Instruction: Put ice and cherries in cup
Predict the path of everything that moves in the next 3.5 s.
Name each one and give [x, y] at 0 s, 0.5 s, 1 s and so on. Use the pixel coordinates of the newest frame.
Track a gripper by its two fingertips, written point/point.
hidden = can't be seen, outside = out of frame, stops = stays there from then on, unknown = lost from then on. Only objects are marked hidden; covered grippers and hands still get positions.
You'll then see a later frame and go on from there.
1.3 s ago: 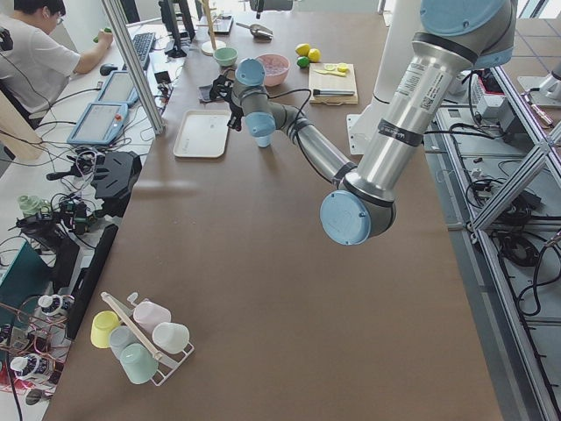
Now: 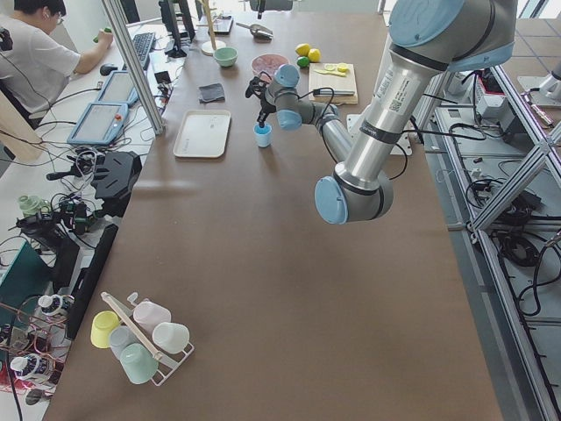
robot's left gripper: [259, 121]/[261, 116] [255, 123]/[263, 110] [240, 132]/[250, 115] [219, 158]/[231, 138] [206, 193]/[218, 170] [198, 227]/[206, 202] [199, 263]/[204, 236] [197, 263]/[203, 236]

